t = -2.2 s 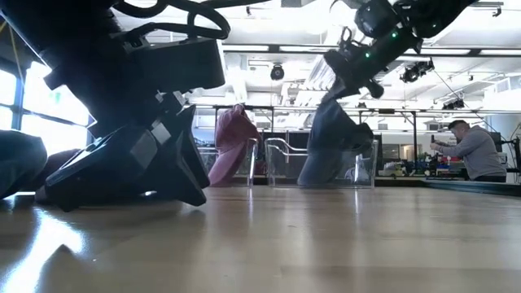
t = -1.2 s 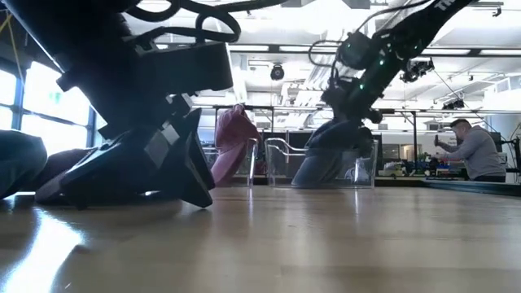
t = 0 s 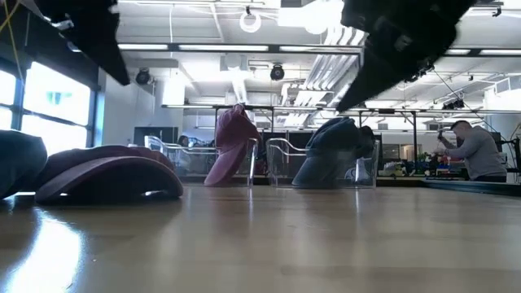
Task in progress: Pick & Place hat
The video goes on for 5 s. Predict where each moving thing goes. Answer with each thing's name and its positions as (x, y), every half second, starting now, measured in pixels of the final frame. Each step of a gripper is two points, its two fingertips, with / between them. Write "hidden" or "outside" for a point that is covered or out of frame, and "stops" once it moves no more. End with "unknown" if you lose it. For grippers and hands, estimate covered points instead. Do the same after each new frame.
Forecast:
maroon baseball cap: (107, 174) (155, 175) (216, 176) (228, 176) (225, 177) (255, 157) (292, 135) (316, 179) (317, 179) (316, 183) (326, 183)
robot's left gripper: (129, 79)/(129, 81) (158, 157)/(166, 151) (217, 95)/(215, 79) (216, 151)/(214, 145) (228, 136)/(227, 131) (224, 90)/(226, 89) (218, 53)/(221, 54) (204, 25)/(199, 24) (238, 57)/(236, 54) (257, 168)/(262, 172) (309, 109)/(317, 107)
robot's right gripper: (339, 110)/(339, 110) (359, 131)/(359, 131) (343, 121)/(342, 121) (280, 162)/(289, 172) (287, 192)/(288, 198) (291, 130)/(291, 130) (304, 42)/(304, 42) (349, 161)/(346, 160) (339, 100)/(325, 111) (378, 184)/(378, 184) (358, 148)/(358, 148)

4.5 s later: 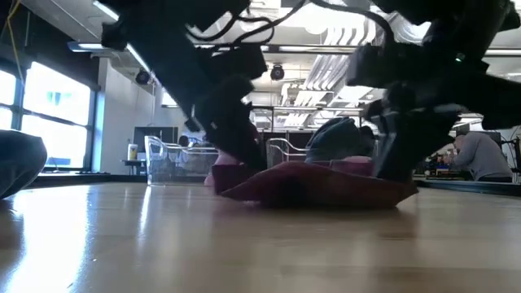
maroon baseball cap: (316, 183) (326, 183) (326, 180) (315, 178) (313, 179) (311, 178) (309, 177) (321, 177) (333, 177) (326, 179) (321, 180)
robot's left gripper: (257, 168)/(262, 172) (309, 109)/(317, 107) (277, 195)/(284, 201) (318, 148)/(329, 151) (308, 204)/(318, 209) (312, 173)/(322, 176) (304, 187)/(314, 192) (282, 181)/(289, 185) (276, 162)/(282, 165) (317, 202)/(327, 207) (310, 184)/(316, 184)
robot's right gripper: (378, 184)/(378, 184) (358, 148)/(358, 148) (419, 206)/(419, 206) (363, 146)/(363, 146) (408, 191)/(408, 191) (370, 156)/(370, 156) (355, 170)/(355, 170) (358, 187)/(358, 187) (385, 183)/(385, 183) (355, 182)/(355, 181) (362, 172)/(362, 172)

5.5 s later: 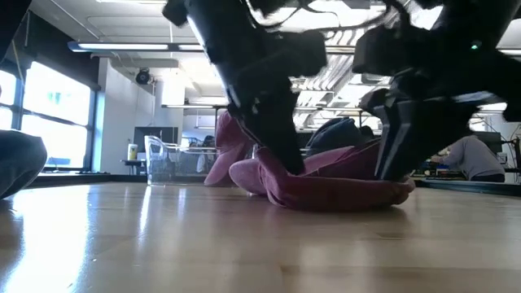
maroon baseball cap: (324, 179) (308, 173) (293, 168) (289, 159) (287, 151) (236, 137) (196, 115) (190, 83) (195, 91) (205, 96) (232, 93)
robot's left gripper: (296, 171)/(301, 174) (269, 114)/(268, 119) (312, 94)/(313, 99) (301, 118)/(299, 124) (312, 138)/(312, 146) (237, 97)/(236, 97) (197, 91)/(197, 91) (205, 49)/(205, 49) (198, 56)/(198, 56) (215, 67)/(215, 67) (203, 23)/(203, 23)
robot's right gripper: (390, 178)/(385, 176) (422, 195)/(391, 180) (340, 163)/(335, 161) (323, 140)/(321, 140) (325, 117)/(321, 118) (388, 60)/(381, 64) (405, 47)/(397, 51) (407, 51)/(399, 55) (404, 62)/(397, 63) (396, 61)/(391, 61) (364, 57)/(362, 58)

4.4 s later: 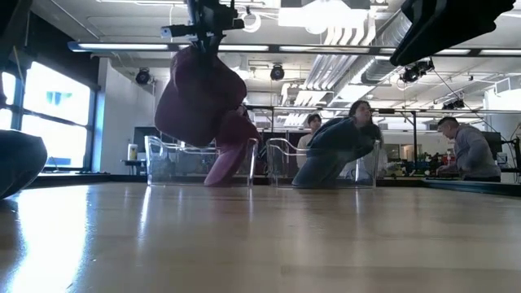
maroon baseball cap: (199, 97) (227, 93) (254, 90) (274, 91) (284, 98) (294, 104) (268, 74) (227, 78) (219, 114) (223, 123) (225, 124)
robot's left gripper: (210, 68)/(210, 68) (208, 32)/(208, 32) (217, 6)/(217, 6) (259, 21)/(259, 21) (278, 22)/(276, 21) (236, 58)/(228, 51) (199, 59)/(196, 55) (172, 84)/(174, 84) (165, 80)/(168, 82) (180, 109)/(185, 110) (198, 142)/(202, 142)
robot's right gripper: (401, 62)/(395, 63) (374, 68)/(372, 68) outside (291, 8)/(291, 22) (287, 19)/(287, 21) (283, 51)/(283, 51) (267, 9)/(267, 9) (225, 29)/(225, 29) (223, 75)/(223, 75) (230, 86)/(230, 86) (228, 85)/(228, 85)

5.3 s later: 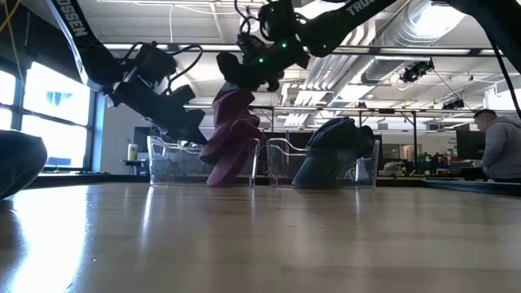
maroon baseball cap: (228, 126) (229, 129) (224, 131) (218, 134) (221, 138) (223, 140) (225, 142) (226, 144) (227, 147) stops
robot's left gripper: (202, 140)/(206, 141) (193, 142)/(197, 143) (193, 144)/(198, 145) (179, 130)/(184, 131) (196, 140)/(200, 140) (197, 133)/(200, 133) (201, 115)/(205, 114) (239, 126)/(244, 125) (243, 105)/(246, 104) (184, 131)/(186, 133) (184, 152)/(188, 156)
robot's right gripper: (225, 87)/(226, 88) (226, 93)/(228, 94) (215, 88)/(219, 91) (212, 86)/(221, 93) (216, 80)/(223, 87) (248, 110)/(255, 110) (281, 71)/(285, 72) (304, 47)/(309, 46) (332, 106)/(336, 101) (359, 67)/(360, 69) (357, 48)/(357, 54)

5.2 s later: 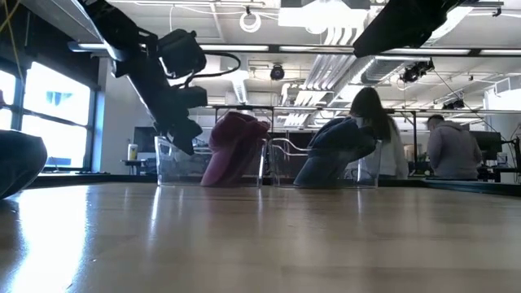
dark blue baseball cap: (11, 164) (11, 164) (11, 164) (15, 166) (88, 136) (199, 133) (277, 164) (305, 179) (314, 181) (320, 183) (320, 184)
robot's left gripper: (187, 149)/(190, 153) (155, 127)/(155, 129) (33, 117)/(17, 114) (26, 157)/outside (46, 133)/(42, 132) (204, 44)/(203, 44) (253, 135)/(239, 141) (259, 115)/(247, 115) (210, 181)/(199, 181) (238, 142)/(239, 141) (277, 176)/(277, 172)
robot's right gripper: (357, 48)/(357, 54) (357, 48)/(357, 54) (357, 48)/(357, 54) (358, 48)/(357, 54) (356, 46)/(355, 52) (355, 42)/(353, 48) (354, 39)/(353, 47) (348, 77)/(339, 93) (411, 185)/(403, 188) (336, 123)/(337, 127) (318, 195)/(318, 189)

